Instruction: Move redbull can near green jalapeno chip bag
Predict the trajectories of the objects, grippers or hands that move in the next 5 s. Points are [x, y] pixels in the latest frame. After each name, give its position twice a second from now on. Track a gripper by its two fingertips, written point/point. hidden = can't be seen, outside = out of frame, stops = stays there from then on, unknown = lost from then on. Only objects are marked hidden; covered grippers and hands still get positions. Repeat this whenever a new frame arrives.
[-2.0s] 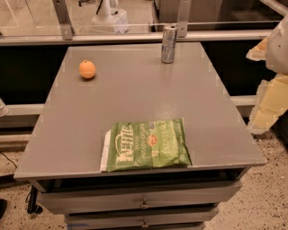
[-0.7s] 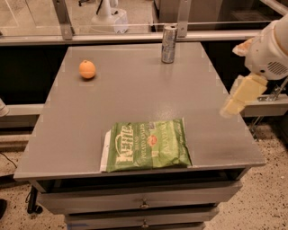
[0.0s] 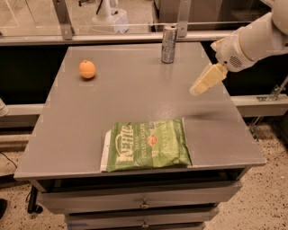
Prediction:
silver and blue Red Bull can: [169, 44] [169, 44] [169, 44] [168, 43] [164, 43] [142, 55] [135, 62] [134, 61] stops
robot gripper with yellow fingers: [192, 92]/[212, 45] [178, 78]/[203, 44] [167, 66]/[193, 42] [156, 58]/[180, 39] [146, 52]/[166, 35] [147, 49]/[157, 40] [153, 49]/[155, 46] [155, 50]/[157, 47] [158, 51]/[159, 47] [151, 60]/[155, 41] [145, 68]/[152, 34]

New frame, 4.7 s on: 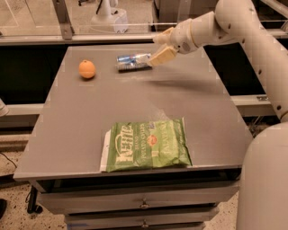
silver and blue Red Bull can: [134, 62] [134, 59] [134, 60] [135, 62] [135, 62] [135, 62] [135, 63] [137, 61] [148, 55] [164, 53] [183, 58]
robot gripper with yellow fingers: [148, 63]/[154, 40] [143, 71]/[151, 31] [135, 74]/[144, 31] [127, 76]/[137, 36] [122, 77]/[133, 43] [120, 75]/[126, 51] [122, 71]/[126, 56] [125, 68]/[128, 55] [135, 60]/[139, 48] [150, 55]/[154, 45] [169, 58]/[173, 48]

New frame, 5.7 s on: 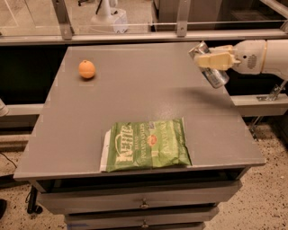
silver and blue Red Bull can: [209, 65] [210, 69] [211, 74] [213, 76] [217, 81] [220, 89] [222, 95] [225, 101] [228, 105] stops
robot gripper with yellow fingers: [195, 60]/[200, 52] [197, 64]/[203, 56] [200, 67]/[206, 59] [202, 67]/[209, 60] [207, 72]/[215, 65] [212, 81]/[220, 74] [215, 88]/[224, 81] [218, 94]/[227, 87] [222, 100]/[232, 92] [224, 101]/[234, 93] [225, 102]/[235, 93]

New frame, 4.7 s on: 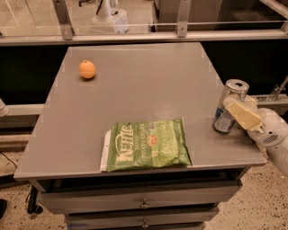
silver and blue Red Bull can: [230, 106] [230, 106] [231, 108] [232, 109] [231, 109] [231, 109] [231, 109] [231, 109] [230, 106] [228, 104] [221, 104]
robot gripper with yellow fingers: [225, 102]/[235, 93] [225, 102]/[235, 93] [228, 112]/[234, 89] [234, 126]/[235, 85] [243, 133]/[243, 84] [249, 131]/[244, 80] [246, 129]/[238, 80] [234, 121]/[231, 84] [227, 113]/[231, 88] [222, 107]/[231, 91] [215, 107]/[225, 91]

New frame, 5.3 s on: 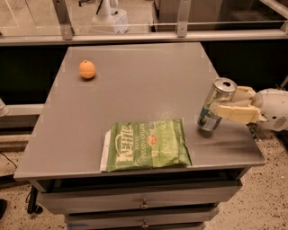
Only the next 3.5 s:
silver and blue Red Bull can: [217, 104] [206, 111] [200, 116] stops
robot gripper with yellow fingers: [211, 107]/[221, 91] [201, 114]/[211, 97] [194, 119]/[205, 102] [193, 120]/[203, 103] [193, 120]/[203, 103] [206, 137]/[208, 94] [224, 138]/[223, 86] [237, 133]/[235, 80]

